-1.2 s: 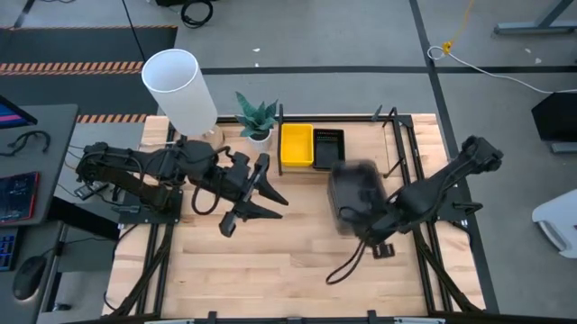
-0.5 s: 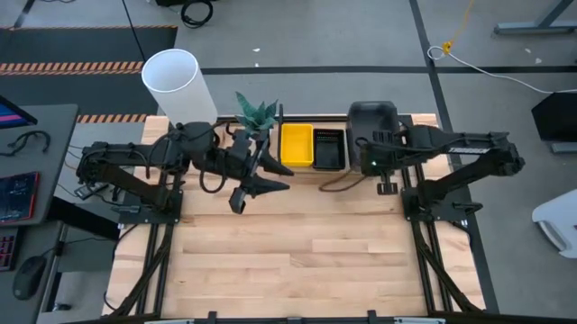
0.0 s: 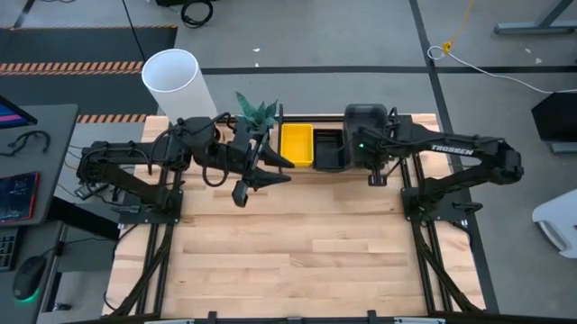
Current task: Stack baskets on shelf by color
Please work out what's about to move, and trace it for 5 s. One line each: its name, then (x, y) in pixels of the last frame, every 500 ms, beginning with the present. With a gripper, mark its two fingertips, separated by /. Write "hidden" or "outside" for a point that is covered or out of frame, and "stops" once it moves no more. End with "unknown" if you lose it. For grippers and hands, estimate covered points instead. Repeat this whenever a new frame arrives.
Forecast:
robot's left gripper: (294, 164)/(291, 176) (294, 165)/(291, 177) (288, 180)/(286, 190) (263, 172)/(261, 179) (234, 168)/(230, 174) (228, 173)/(225, 178) (235, 183)/(236, 187) stops
robot's right gripper: (365, 164)/(365, 163) (366, 171)/(366, 168) (363, 163)/(365, 153) (357, 158)/(359, 148) (364, 173)/(365, 167) (371, 174)/(370, 170) (360, 179)/(360, 179) (362, 181)/(362, 181) (358, 196)/(358, 196) stops

